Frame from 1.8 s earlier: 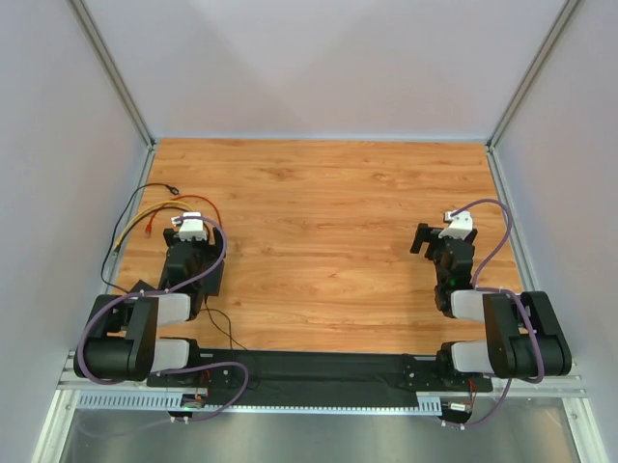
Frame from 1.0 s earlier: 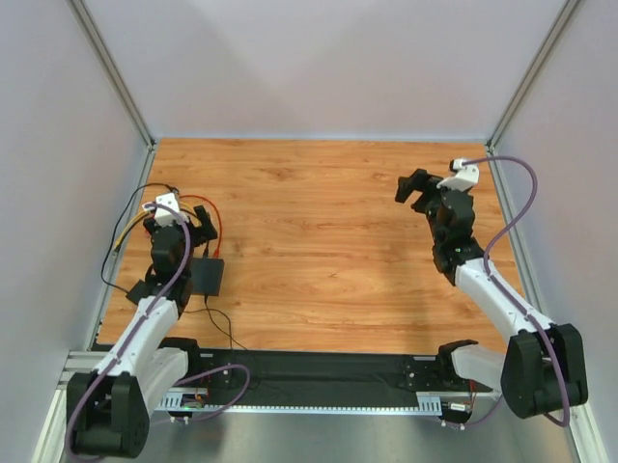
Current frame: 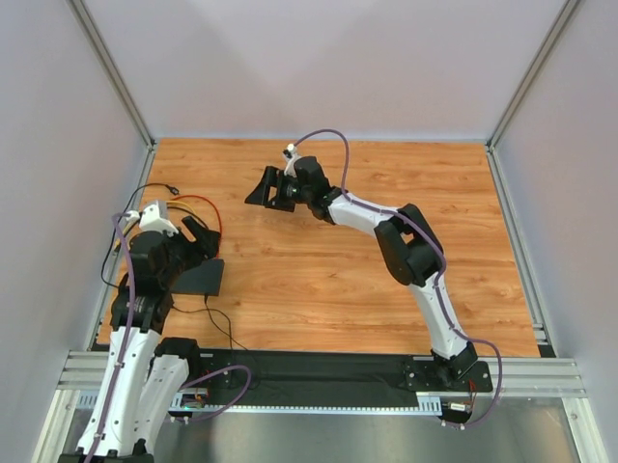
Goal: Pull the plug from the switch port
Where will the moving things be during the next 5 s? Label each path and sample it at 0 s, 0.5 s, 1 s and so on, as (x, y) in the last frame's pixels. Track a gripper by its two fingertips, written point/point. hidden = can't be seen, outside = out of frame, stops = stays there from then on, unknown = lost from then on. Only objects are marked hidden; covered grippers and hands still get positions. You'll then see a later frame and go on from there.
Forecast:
robot's left gripper: (195, 242)/(218, 232) (195, 261)/(216, 248) (187, 263)/(197, 255) (198, 256)/(198, 256) (191, 257)/(191, 257) (201, 260)/(201, 260) (205, 264)/(205, 264) (204, 263)/(204, 263) (204, 262)/(204, 262) (205, 258)/(205, 258) (207, 257)/(207, 257)
robot's right gripper: (247, 200)/(265, 204) (225, 225)/(242, 228) (223, 243)/(234, 246) (220, 242)/(228, 245) (215, 244)/(221, 247) (216, 248)/(223, 252) (218, 251)/(223, 254) (215, 255)/(218, 256) stops

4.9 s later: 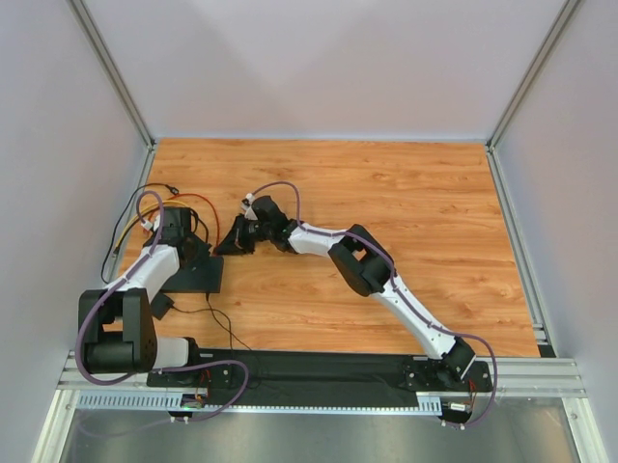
robot's left gripper: (206, 257)/(206, 257) (209, 258)/(209, 258) (209, 258)/(209, 258) (209, 258)/(209, 258) (214, 261)/(214, 261) (219, 267)/(219, 267) stops

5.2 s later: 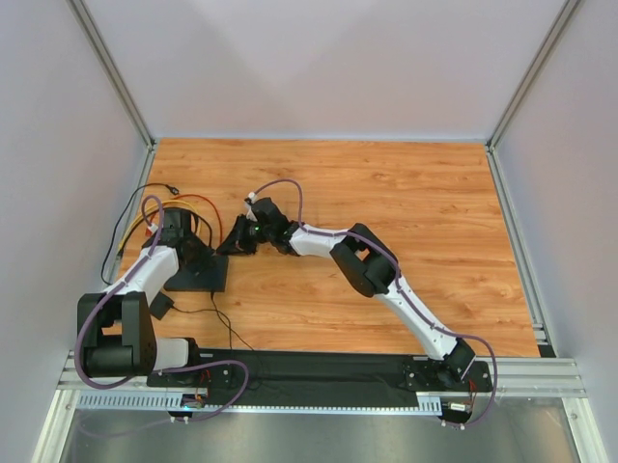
red ethernet cable: (189, 216) (188, 216) (188, 217) (192, 218) (192, 218) (192, 218) (191, 217) (189, 216) (185, 202) (185, 196) (207, 166)
robot's right gripper: (219, 250)/(220, 250) (219, 249)/(220, 249) (220, 250)/(221, 251) (223, 252)/(224, 253) (222, 252)/(226, 254) (222, 254)/(224, 255) (222, 253)/(223, 254) (221, 248)/(222, 249) (214, 228)/(215, 228) (225, 214)/(226, 215) (246, 174)/(246, 174)

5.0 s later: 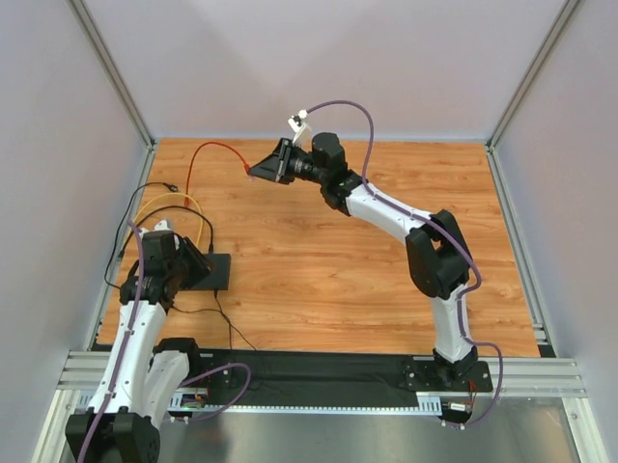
red ethernet cable: (210, 163) (288, 155) (376, 161) (381, 175) stops
robot's right gripper: (248, 171)/(249, 172) (327, 148)/(327, 148) (414, 188)/(414, 189) (387, 182)/(402, 191) (227, 217)/(239, 214) (223, 231)/(231, 230) (220, 246)/(224, 247) (223, 261)/(226, 261) (216, 244)/(222, 246) (212, 253)/(217, 255) (209, 260)/(213, 262)

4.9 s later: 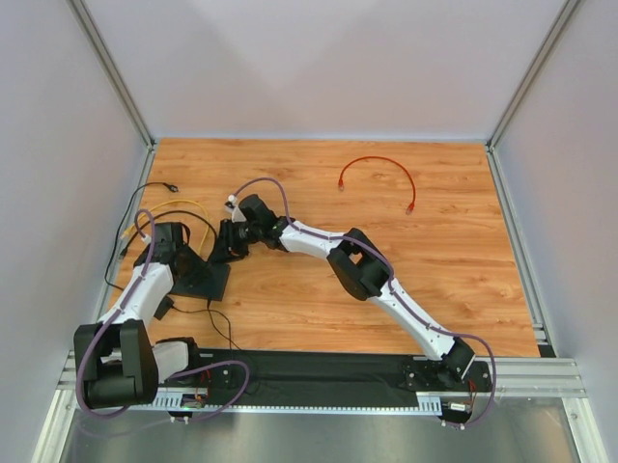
black ethernet cable: (173, 229) (173, 228) (172, 226) (171, 222) (181, 206) (203, 180) (294, 130) (350, 153) (376, 167) stops
robot's left gripper: (208, 274)/(209, 273) (208, 275)/(209, 273) (208, 274)/(209, 273) (208, 274)/(208, 273) (208, 273)/(208, 273) (203, 275)/(203, 275) (204, 277)/(204, 277) (208, 275)/(208, 275) (209, 277)/(209, 277) (190, 265)/(192, 263) (178, 277)/(180, 274)
robot's right gripper: (210, 260)/(215, 262) (208, 259)/(211, 261) (210, 258)/(210, 258) (211, 253)/(211, 254) (220, 226)/(220, 226) (222, 206)/(223, 206) (315, 159)/(315, 159) (377, 193)/(377, 193) (395, 207)/(401, 212) (342, 191)/(354, 194) (238, 225)/(248, 224)

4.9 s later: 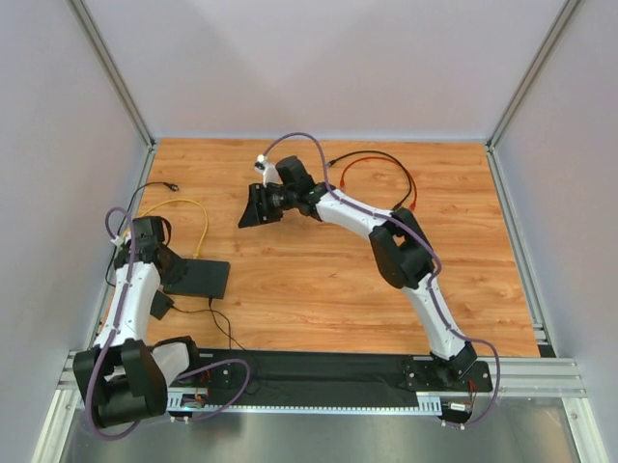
black network switch: (196, 278) (196, 278) (199, 278) (206, 278) (210, 280) (210, 282) (210, 282) (208, 289) stops
robot's left gripper: (180, 276)/(182, 274) (148, 271)/(156, 259) (163, 277)/(166, 273) (175, 284)/(177, 280) (164, 275)/(168, 268) (186, 289)/(188, 284) (192, 286)/(194, 281) stops
robot's right gripper: (241, 224)/(250, 223) (233, 228)/(241, 228) (232, 229)/(240, 229) (227, 241)/(236, 244) (218, 258)/(225, 261) (221, 258)/(227, 261) (210, 249)/(214, 251) (207, 266)/(211, 268) stops

